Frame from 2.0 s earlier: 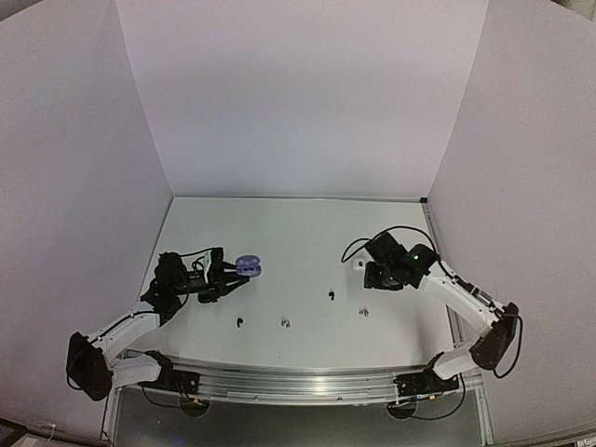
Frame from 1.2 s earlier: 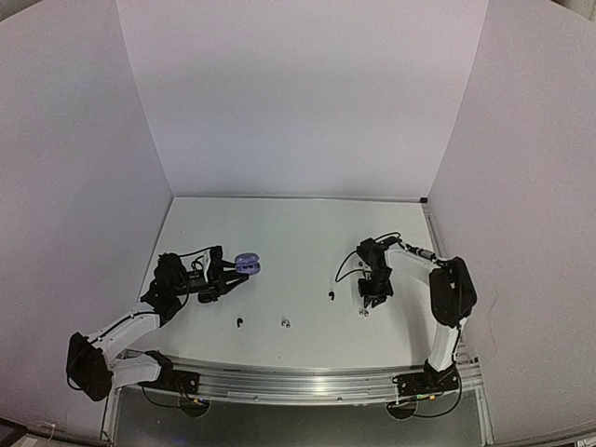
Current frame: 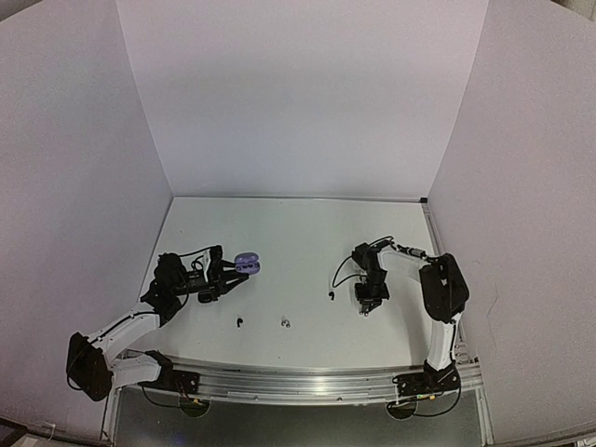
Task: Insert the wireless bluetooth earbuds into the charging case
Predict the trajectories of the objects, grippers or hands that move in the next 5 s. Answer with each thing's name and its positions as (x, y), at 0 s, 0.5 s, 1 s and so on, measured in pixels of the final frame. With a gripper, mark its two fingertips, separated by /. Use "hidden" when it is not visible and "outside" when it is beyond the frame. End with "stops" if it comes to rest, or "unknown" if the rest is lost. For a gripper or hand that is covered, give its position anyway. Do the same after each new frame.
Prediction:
purple charging case: (247, 264) (247, 264) (247, 262) (248, 257) (247, 253) (244, 250) stops
left gripper: (240, 265)/(249, 277) (240, 265)/(249, 277) (241, 264)/(249, 275) (241, 260)/(251, 269) (241, 258)/(252, 266) (239, 254)/(249, 262) stops
right gripper: (362, 311)/(368, 312) (362, 312)/(366, 314) (350, 298)/(353, 301) (305, 265)/(308, 269) (260, 259)/(263, 262) (253, 255)/(256, 258) (248, 254)/(251, 257) stops

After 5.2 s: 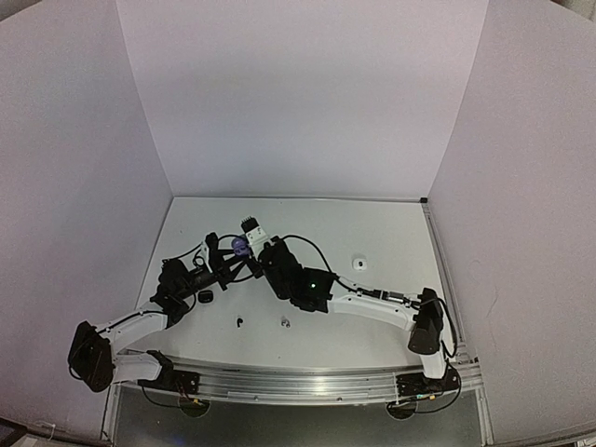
right gripper: (248, 250)/(250, 253) (247, 250)/(249, 253) (246, 249)/(249, 252) (250, 244)/(250, 248) (252, 239)/(251, 244) (250, 246)/(249, 251) (254, 242)/(254, 246) (257, 237)/(256, 242) stops

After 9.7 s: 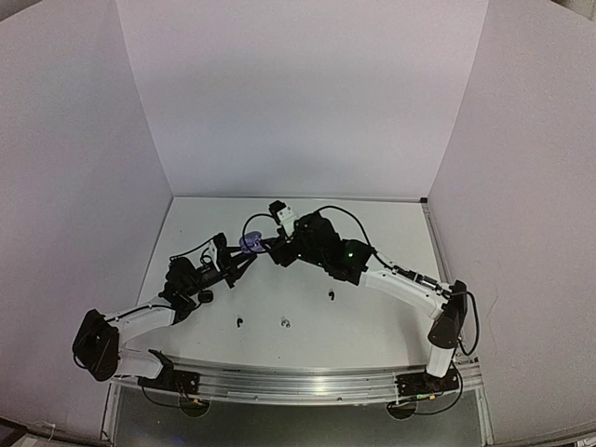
purple charging case: (251, 243) (245, 240) (239, 237) (229, 245) (223, 251) stops
shiny clip earbud: (257, 244) (251, 241) (245, 238) (235, 247) (229, 253) (230, 251) stops
left gripper: (246, 248)/(257, 254) (240, 245)/(251, 251) (235, 243)/(245, 249) (225, 251)/(236, 257) (219, 258)/(229, 263) stops
right gripper: (260, 240)/(261, 244) (271, 238)/(272, 242) (283, 236)/(284, 240) (288, 282)/(291, 285) (287, 322)/(291, 324) (285, 322)/(290, 324) (285, 320)/(290, 322) (282, 323)/(287, 325) (279, 325)/(284, 328) stops

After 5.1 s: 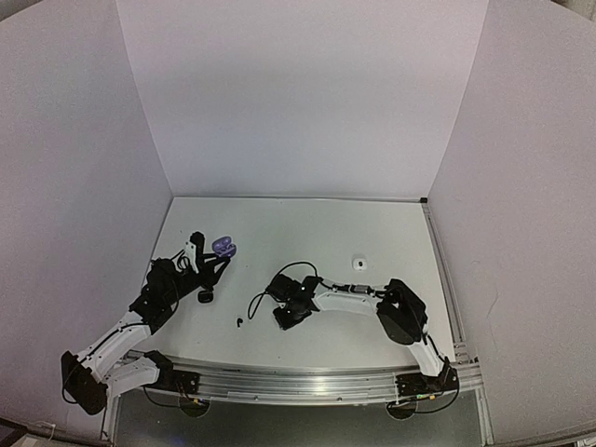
purple charging case: (224, 248) (224, 245) (211, 245) stops
shiny clip earbud: (231, 249) (231, 246) (219, 246) stops
shiny clip earbud: (281, 327) (264, 334) (264, 334) (264, 334) (264, 335) (264, 335) hidden hidden hidden (286, 335) (289, 337)
left gripper: (221, 254)/(231, 259) (221, 252)/(232, 256) (209, 253)/(220, 256) stops
right gripper: (280, 327)/(284, 330) (263, 277)/(264, 280) (260, 303)/(264, 306) (259, 337)/(265, 334) (257, 338)/(264, 335) (255, 341)/(262, 339) (256, 345)/(261, 345) (264, 347)/(269, 347) (271, 348)/(276, 347) (272, 343)/(280, 340) (276, 344)/(285, 340)

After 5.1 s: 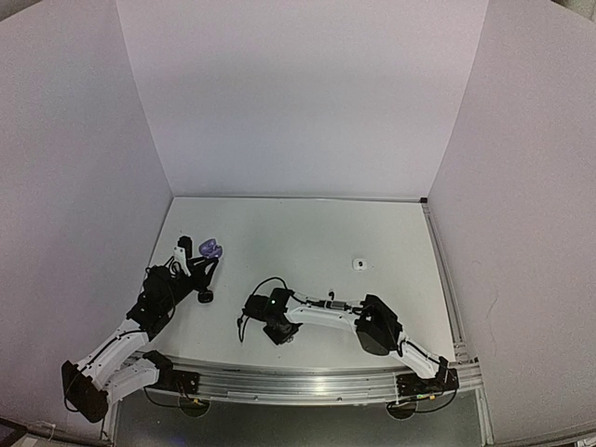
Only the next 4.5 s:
shiny clip earbud: (290, 338) (290, 340) (291, 342) (293, 344) (294, 345) (295, 345) (297, 346) stops
right gripper: (277, 345)/(287, 341) (283, 342)/(290, 340) (288, 339)/(292, 339) (290, 341)/(294, 341) (290, 344)/(295, 342) (292, 344)/(297, 342) (294, 345)/(300, 343) (293, 346)/(299, 343) (294, 343)/(301, 341) (299, 337)/(304, 337)

